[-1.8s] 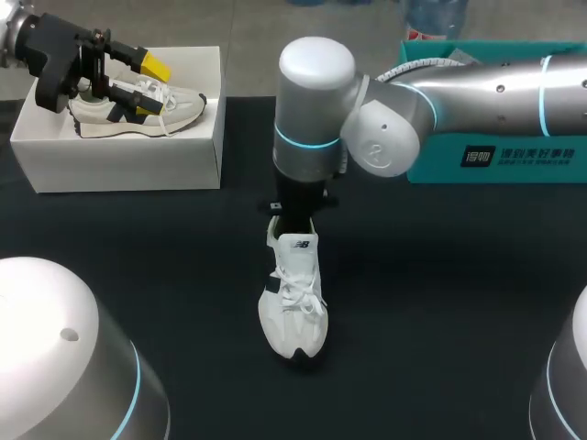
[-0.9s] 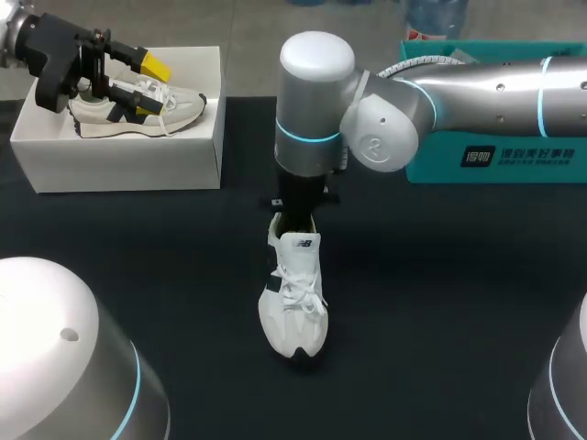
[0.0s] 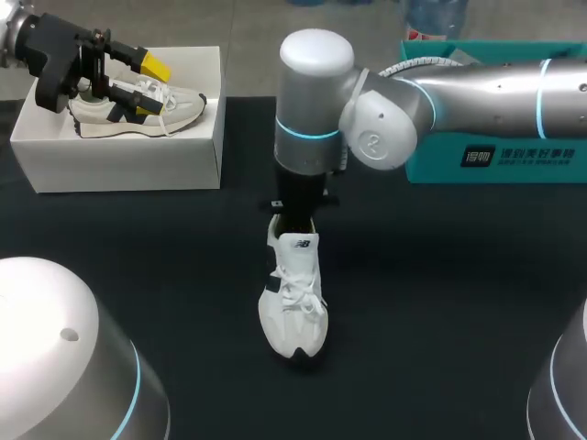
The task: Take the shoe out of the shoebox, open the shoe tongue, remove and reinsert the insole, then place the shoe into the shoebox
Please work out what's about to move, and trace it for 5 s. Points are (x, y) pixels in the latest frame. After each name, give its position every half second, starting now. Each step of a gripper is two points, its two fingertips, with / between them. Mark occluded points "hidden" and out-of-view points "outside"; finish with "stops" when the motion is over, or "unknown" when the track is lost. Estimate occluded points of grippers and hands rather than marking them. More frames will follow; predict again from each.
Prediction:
robot's right gripper: (293, 241)/(293, 241) (292, 240)/(292, 240) (293, 229)/(293, 229) (290, 243)/(290, 243) (282, 248)/(301, 247) (268, 252)/(315, 251) (266, 253)/(314, 252) (260, 261)/(310, 261) (253, 259)/(305, 260) (266, 269)/(297, 271) (291, 274)/(291, 274)

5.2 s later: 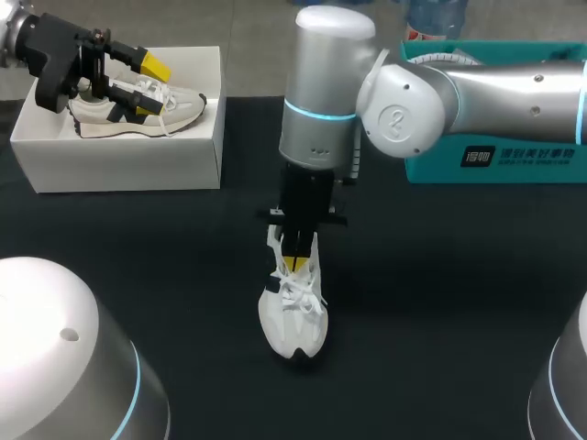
robot's right gripper: (291, 272)/(291, 272) (290, 267)/(290, 267) (303, 258)/(303, 258) (303, 253)/(303, 253) (306, 227)/(306, 227) (299, 226)/(299, 226) (289, 230)/(306, 221) (283, 230)/(315, 203) (285, 224)/(296, 188) (296, 220)/(298, 183) (296, 225)/(296, 189)

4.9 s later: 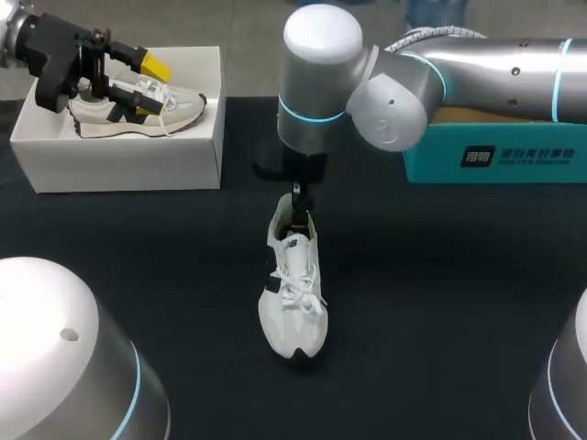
white sneaker: (293, 282) (293, 282) (310, 274) (323, 230) (337, 190) (348, 170) (358, 171) (413, 161) (480, 142) (502, 132) (523, 123)
robot's right gripper: (298, 225)/(298, 189) (295, 223)/(295, 195) (298, 218)/(298, 213) (314, 184)/(315, 180) (331, 124)/(332, 119) (344, 107)/(344, 102) (344, 107)/(344, 102) (399, 98)/(399, 93) (467, 76)/(467, 71) (484, 67)/(484, 62) (488, 62)/(488, 58)

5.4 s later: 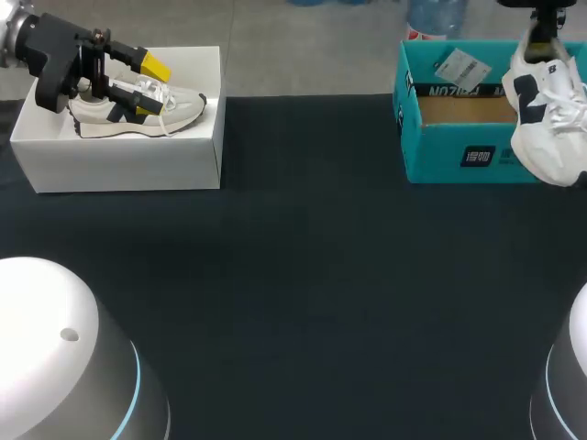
white sneaker: (552, 110) (578, 93) (579, 91) (581, 92) (574, 94) (554, 86) (536, 56) (532, 62) (528, 68) (522, 82) (515, 102)
robot's right gripper: (536, 47)/(536, 42) (573, 40)/(573, 36) (575, 38)/(575, 34) outside outside outside outside outside outside outside (581, 106)/(585, 105)

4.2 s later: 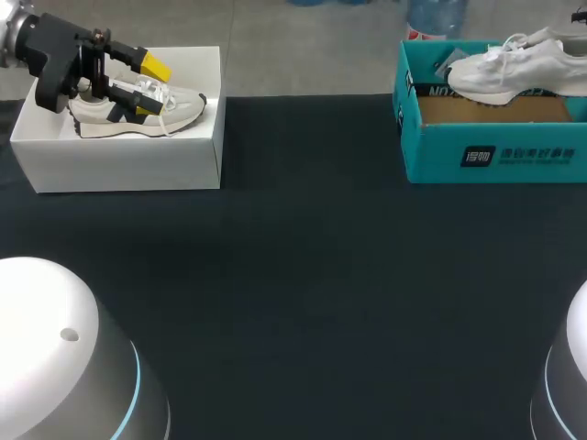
white sneaker: (526, 71) (520, 90) (513, 110) (507, 126) stops
robot's left gripper: (168, 78)/(163, 109) (168, 78)/(163, 109) (168, 78)/(162, 109) (168, 78)/(163, 109) (168, 78)/(163, 109) (168, 78)/(162, 109) (168, 78)/(163, 109) (168, 78)/(163, 109) (145, 44)/(135, 71) (118, 30)/(95, 46) (102, 56)/(68, 54)
robot's right gripper: outside outside (577, 115)/(582, 114) (574, 133)/(580, 132) (557, 103)/outside (547, 68)/outside (536, 54)/(584, 53) stops

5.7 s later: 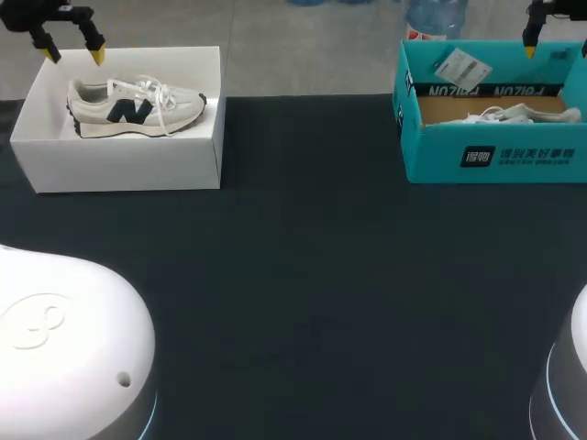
robot's left gripper: (99, 63)/(60, 61) (103, 61)/(60, 59) (97, 69)/(54, 67) (101, 71)/(60, 70) (85, 79)/(62, 77) (80, 85)/(62, 84) (84, 91)/(66, 91) (81, 97)/(64, 96) (84, 106)/(66, 105) (84, 113)/(68, 112) (78, 109)/(71, 108)

